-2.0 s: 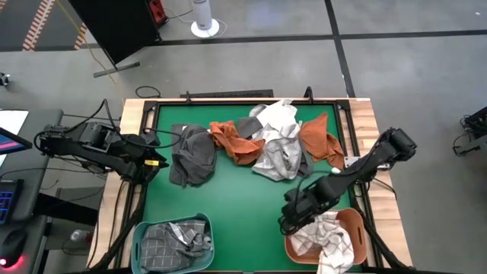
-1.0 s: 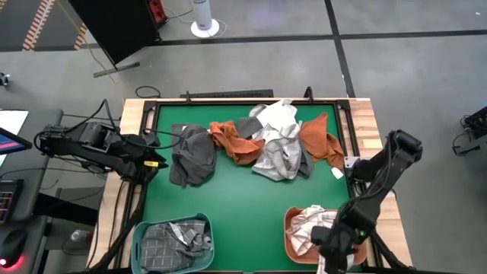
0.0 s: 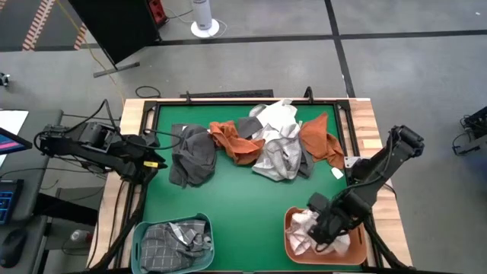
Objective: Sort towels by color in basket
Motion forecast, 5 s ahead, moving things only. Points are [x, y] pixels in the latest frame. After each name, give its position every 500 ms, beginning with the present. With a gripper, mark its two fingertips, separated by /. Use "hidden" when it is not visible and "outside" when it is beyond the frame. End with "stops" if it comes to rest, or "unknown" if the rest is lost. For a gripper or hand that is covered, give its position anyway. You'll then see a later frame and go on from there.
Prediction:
light gray towel: [279, 156] [279, 156] [279, 156] [279, 156] [279, 157] [279, 157] [286, 184] [300, 228] [329, 232] [321, 234] [318, 234]
robot's right gripper: [321, 224]/[322, 223] [303, 226]/[304, 225] [303, 226]/[308, 222] [310, 206]/[321, 203] [290, 161]/[301, 156] [286, 158]/[287, 158] [292, 162]/[292, 162] [321, 220]/[321, 219] [371, 248]/[371, 248] [332, 233]/[332, 232] [306, 224]/[309, 222]

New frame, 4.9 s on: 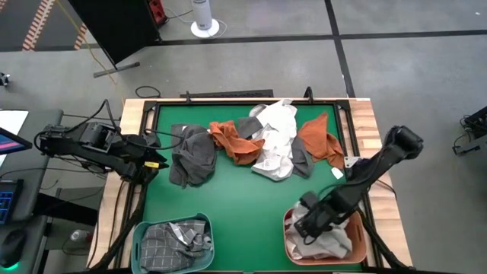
robot's right gripper: [308, 224]/[310, 222] [299, 231]/[309, 225] [312, 220]/[324, 216] [305, 205]/[315, 197] [310, 212]/[310, 211] [318, 235]/[318, 235] [314, 245]/[316, 243] [323, 237]/[328, 231] [318, 223]/[326, 215] [319, 236]/[326, 225] [325, 231]/[332, 221]

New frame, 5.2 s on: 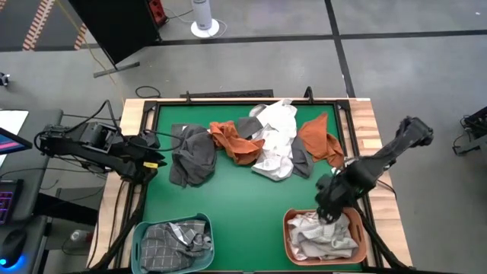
robot's right gripper: [331, 215]/[340, 207] [335, 201]/[346, 195] [333, 202]/[342, 199] [330, 205]/[339, 202] [332, 207]/[332, 206] [322, 218]/[322, 217] [333, 233]/[334, 232] [328, 238]/[334, 232] [323, 217]/[334, 210] [291, 168]/[302, 160] [269, 156]/[277, 149]

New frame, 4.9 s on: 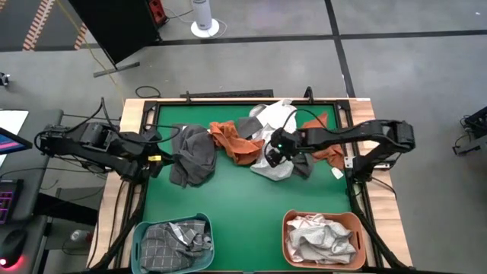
white checkered towel: [314, 239] [314, 239] [314, 239] [314, 239] [314, 239] [314, 239] [316, 241] [323, 245] [323, 240] [323, 235] [323, 232]
light gray towel: [323, 241] [323, 241] [323, 241] [323, 241] [323, 241] [323, 242] [324, 243] [332, 246] [331, 242] [331, 238] [330, 235]
white towel: [275, 151] [278, 153] [281, 154] [309, 202] [333, 237] [328, 239] [317, 240] [326, 243] [326, 238] [326, 232] [326, 228]
orange basket: [324, 240] [324, 240] [324, 240] [324, 240] [324, 240] [324, 240] [325, 240] [331, 244] [330, 238] [329, 233] [329, 230]
robot's left gripper: [173, 158]/[174, 162] [172, 164]/[174, 167] [182, 155]/[183, 159] [180, 156]/[181, 160] [179, 157]/[180, 161] [179, 157]/[179, 161] [177, 158]/[177, 162] stops
robot's right gripper: [270, 155]/[279, 147] [275, 164]/[276, 164] [280, 157]/[280, 157] [319, 193]/[318, 193] [347, 240]/[347, 239] [319, 225]/[319, 225] [313, 234]/[313, 233] [323, 230]/[323, 229] [322, 216]/[322, 214] [319, 223]/[321, 219] [318, 225]/[328, 215]

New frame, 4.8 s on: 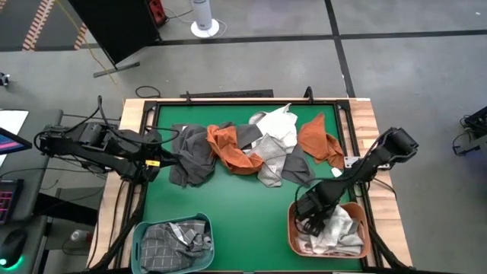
robot's right gripper: [319, 228]/[325, 219] [322, 215]/[333, 208] [319, 194]/[331, 188] [322, 198]/[329, 194] [320, 203]/[321, 203] [317, 220]/[318, 219] [329, 231]/[330, 230] [325, 231]/[327, 229] [324, 238]/[332, 231] [324, 228]/[334, 223] [301, 186]/[311, 184]

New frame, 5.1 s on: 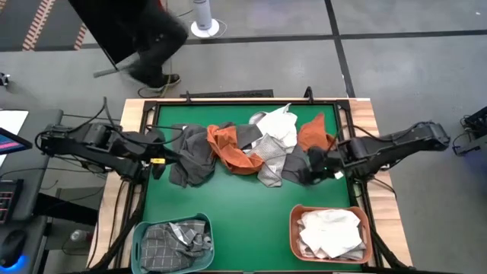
orange towel: [233, 151] [233, 151] [233, 151] [233, 151] [232, 150] [227, 149] [221, 156] [205, 168] [169, 213] [114, 227] [140, 239]
robot's left gripper: [177, 156]/[179, 160] [200, 166]/[203, 170] [231, 159]/[233, 163] [253, 156]/[255, 166] [241, 161]/[242, 173] [230, 162]/[230, 163] [222, 157]/[222, 157] [185, 156]/[185, 156] [135, 207]/[135, 207] [84, 232]/[84, 232] [112, 248]/[112, 248]
robot's right gripper: [299, 181]/[308, 178] [293, 166]/[302, 163] [300, 154]/[306, 150] [301, 156]/[305, 149] [299, 154]/[304, 147] [294, 153]/[299, 145] [292, 147]/[297, 138] [281, 139]/[288, 131] [279, 139]/[286, 132] [281, 132]/[289, 126] [284, 131]/[292, 125]

